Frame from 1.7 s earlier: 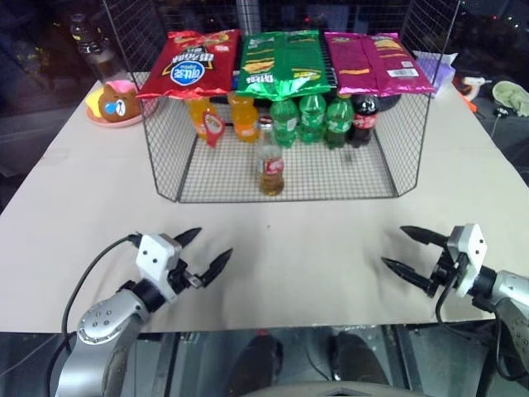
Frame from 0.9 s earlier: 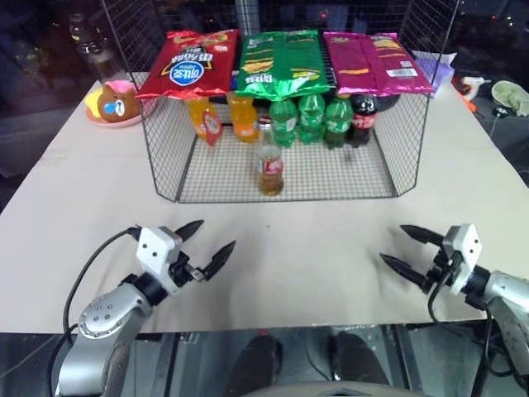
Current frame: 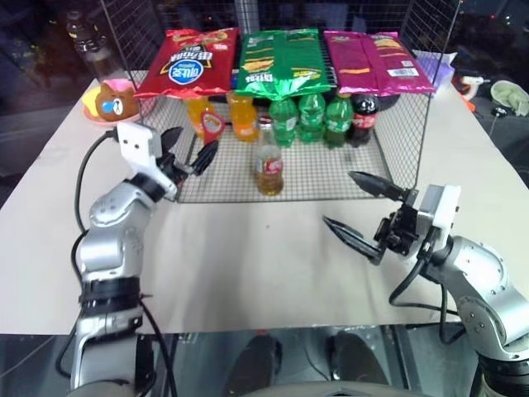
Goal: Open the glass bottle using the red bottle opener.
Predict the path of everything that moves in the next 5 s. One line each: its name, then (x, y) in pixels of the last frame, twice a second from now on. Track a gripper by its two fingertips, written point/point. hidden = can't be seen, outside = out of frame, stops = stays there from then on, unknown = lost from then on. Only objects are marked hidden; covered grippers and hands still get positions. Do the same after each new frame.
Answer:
red bottle opener: (212, 128) (212, 128) (212, 128) (212, 126) (212, 145) (252, 188) (289, 215) (302, 212) (303, 208) (304, 205) (306, 201)
left gripper: (183, 127)/(218, 141) (193, 122)/(224, 132) (204, 121)/(223, 126) (212, 122)/(218, 123) (212, 142)/(218, 144) (255, 184)/(260, 187) (293, 210)/(297, 213) (304, 208)/(308, 210) (306, 202)/(310, 205) (307, 199)/(311, 202) (305, 199)/(312, 201)
right gripper: (348, 173)/(322, 217) (355, 175)/(327, 216) (359, 177)/(330, 215) (359, 179)/(331, 216) (362, 184)/(334, 218) (343, 192)/(319, 219) (327, 204)/(308, 223) (326, 222)/(310, 238) (318, 222)/(299, 240) (311, 222)/(296, 237) (310, 219)/(303, 225)

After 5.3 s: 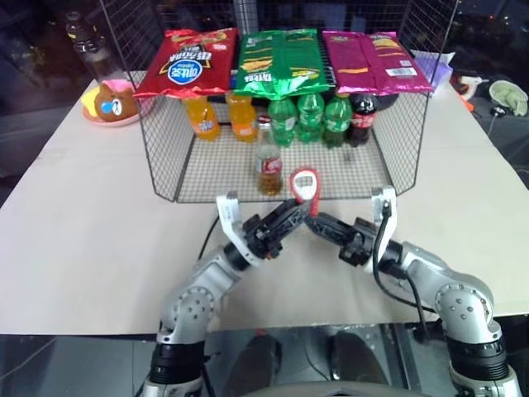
red bottle opener: (307, 194) (370, 167) (374, 166) (372, 168) (367, 172) (374, 168) (377, 163) (378, 162) (373, 163) (369, 161) (367, 159)
glass bottle with amber drink: (269, 160) (269, 160) (269, 160) (269, 160) (268, 160) (260, 155) (286, 194) (286, 200) stops
metal bottle cap: (264, 121) (264, 121) (264, 121) (264, 121) (263, 121) (253, 111) (285, 154) (285, 165) stops
left gripper: (301, 198)/(312, 201) (262, 188)/(279, 198) (240, 151)/(274, 170) (257, 153)/(290, 166) (259, 151)/(290, 157) (250, 146)/(287, 156) (278, 181)/(311, 194) (278, 178)/(314, 199) (276, 169)/(315, 194) (275, 170)/(312, 194) (277, 173)/(306, 185)
right gripper: (310, 213)/(304, 218) (365, 183)/(359, 184) (369, 182)/(362, 184) (366, 184)/(360, 185) (362, 188)/(355, 189) (369, 183)/(364, 184) (372, 178)/(365, 179) (373, 177)/(366, 179) (369, 179)/(362, 180) (365, 177)/(359, 179) (365, 175)/(358, 177)

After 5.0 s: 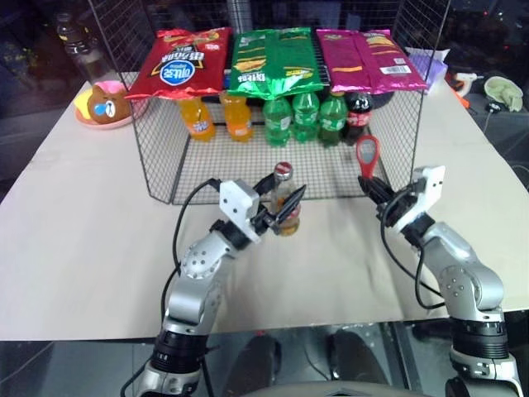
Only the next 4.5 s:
red bottle opener: (367, 159) (319, 162) (303, 168) (297, 170) (293, 170) (295, 158) (323, 121) (337, 152) (348, 187) (358, 228)
metal bottle cap: (283, 169) (286, 168) (284, 168) (282, 168) (280, 169) (288, 164) (334, 243) (339, 254) (337, 263) (346, 261)
left gripper: (277, 173)/(306, 185) (279, 172)/(308, 185) (278, 173)/(307, 185) (277, 173)/(305, 185) (276, 174)/(303, 186) (280, 172)/(310, 183) (283, 170)/(309, 183) (267, 189)/(299, 210) (254, 212)/(283, 241) (228, 218)/(260, 241)
right gripper: (365, 175)/(358, 177) (328, 165)/(325, 172) (316, 162)/(315, 174) (310, 165)/(308, 177) (305, 165)/(305, 176) (309, 141)/(313, 154) (336, 116)/(336, 129) (347, 155)/(344, 166) (355, 198)/(350, 207) (386, 213)/(368, 237)

